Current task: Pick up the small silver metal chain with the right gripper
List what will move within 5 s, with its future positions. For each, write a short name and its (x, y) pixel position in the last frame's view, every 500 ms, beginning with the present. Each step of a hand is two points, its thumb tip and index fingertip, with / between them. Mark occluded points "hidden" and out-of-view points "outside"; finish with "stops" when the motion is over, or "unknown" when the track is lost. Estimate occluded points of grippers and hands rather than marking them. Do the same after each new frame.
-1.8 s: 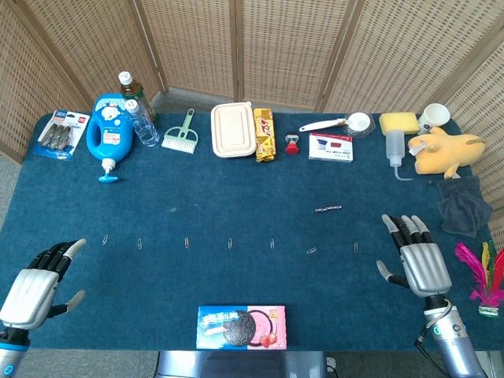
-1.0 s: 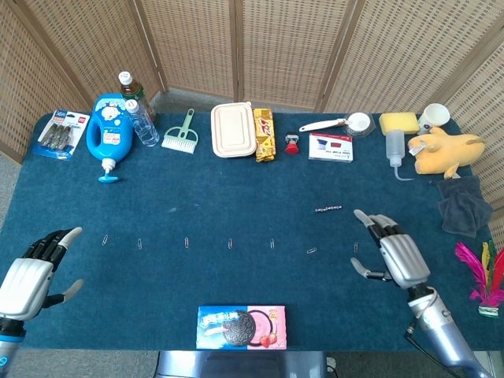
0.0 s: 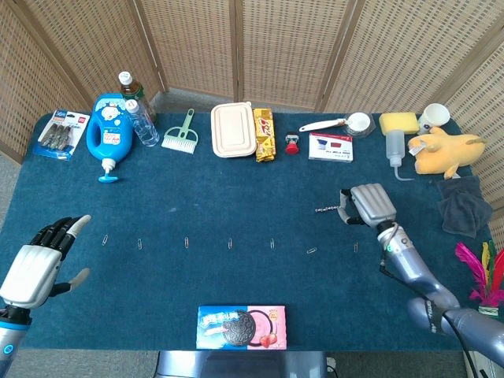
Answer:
left robot hand: (88, 269)/(90, 217) (91, 269)/(92, 217) (91, 270)/(94, 217) (92, 269)/(94, 217) (91, 269)/(93, 217) (89, 269)/(90, 217) (87, 270)/(88, 217) (85, 271)/(85, 218) (83, 271)/(82, 218) stops
right robot hand: (339, 208)/(343, 206) (335, 206)/(336, 198) (338, 205)/(332, 186) (341, 207)/(330, 180) (343, 213)/(338, 201) (341, 211)/(338, 204) (339, 211)/(337, 203) (337, 211)/(335, 204) stops

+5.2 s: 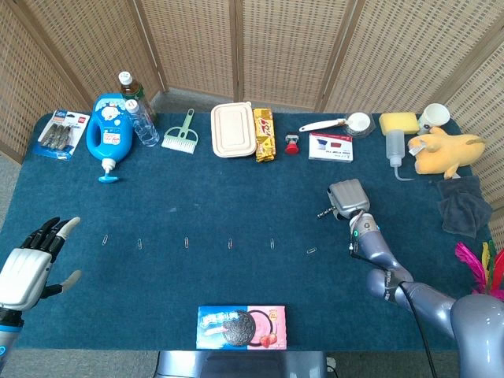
small silver metal chain: (329, 210) (325, 209) (325, 208) (335, 215) (322, 225) (301, 231) (293, 234) (289, 237) (285, 235) (294, 225) (318, 213)
silver paper clip: (272, 243) (272, 243) (272, 243) (272, 243) (272, 243) (272, 243) (272, 243) (273, 243) (273, 241) (281, 231) (307, 216)
right robot hand: (335, 211)/(333, 206) (332, 210)/(332, 205) (333, 210)/(334, 204) (343, 216)/(344, 211) (329, 226)/(330, 221) (309, 230)/(309, 225) (301, 233)/(300, 228) (298, 235)/(296, 231) (294, 234)/(292, 229) (303, 225)/(302, 220) (324, 212)/(323, 200)

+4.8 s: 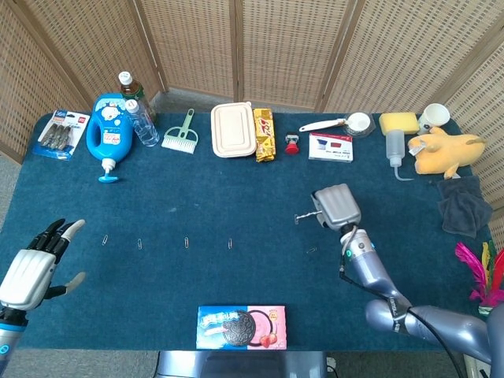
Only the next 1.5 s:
small silver metal chain: (310, 214) (332, 212) (350, 209) (350, 209)
silver paper clip: (296, 219) (322, 211) (343, 205) (343, 205)
left robot hand: (84, 273)/(83, 221) (86, 275)/(85, 223) (88, 278)/(87, 226) (91, 286)/(91, 233)
right robot hand: (318, 215)/(318, 210) (332, 207)/(329, 184) (347, 203)/(342, 165) (362, 213)/(359, 173)

